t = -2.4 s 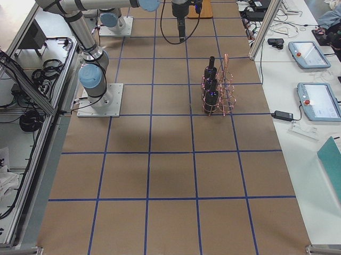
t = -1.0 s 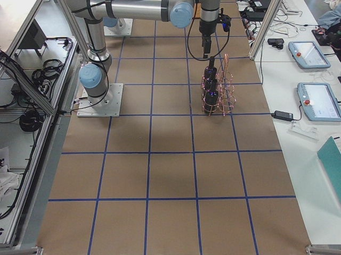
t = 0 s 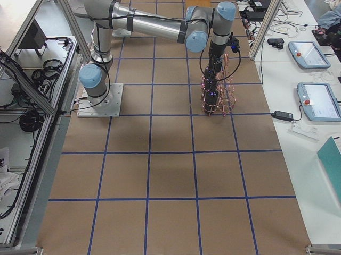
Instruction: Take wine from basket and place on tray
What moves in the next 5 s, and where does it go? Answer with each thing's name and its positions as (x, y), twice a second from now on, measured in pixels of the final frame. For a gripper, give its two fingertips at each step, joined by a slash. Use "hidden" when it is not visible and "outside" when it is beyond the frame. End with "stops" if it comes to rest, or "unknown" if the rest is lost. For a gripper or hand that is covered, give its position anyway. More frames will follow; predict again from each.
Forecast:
dark wine bottle: (212, 88) (212, 85) (213, 82) (209, 76) (200, 66) (192, 56) (186, 49) (185, 46) (183, 42) stops
robot's right gripper: (211, 65)/(214, 75) (212, 69)/(214, 78) (213, 71)/(214, 75) (215, 58)/(216, 62) (204, 45)/(205, 49) (192, 38)/(191, 42) (186, 28)/(185, 31) (183, 24)/(182, 27) (184, 27)/(183, 30) stops

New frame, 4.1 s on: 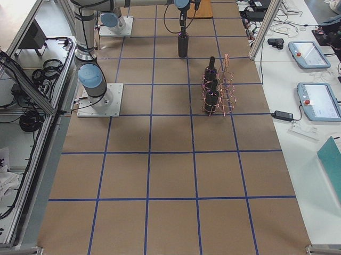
robot's left gripper: outside outside outside outside outside outside outside outside/(185, 4) (184, 13)/(184, 20) (184, 25)/(184, 32) (184, 28)/(184, 33)
robot's right gripper: (184, 27)/(183, 30) (182, 29)/(182, 32) (183, 29)/(182, 31) (183, 28)/(183, 31) (184, 27)/(183, 31) (184, 17)/(181, 26) (183, 17)/(181, 26) (178, 23)/(178, 33) (178, 24)/(179, 34) (181, 23)/(182, 33) (181, 22)/(182, 32)

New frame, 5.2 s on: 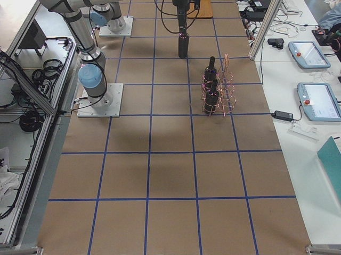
dark wine bottle: (183, 43) (184, 42) (189, 33) (195, 19) (196, 11) (197, 4) stops
robot's left gripper: (185, 28)/(184, 33) (185, 29)/(184, 32) (189, 19)/(189, 22) outside outside outside outside outside outside outside outside

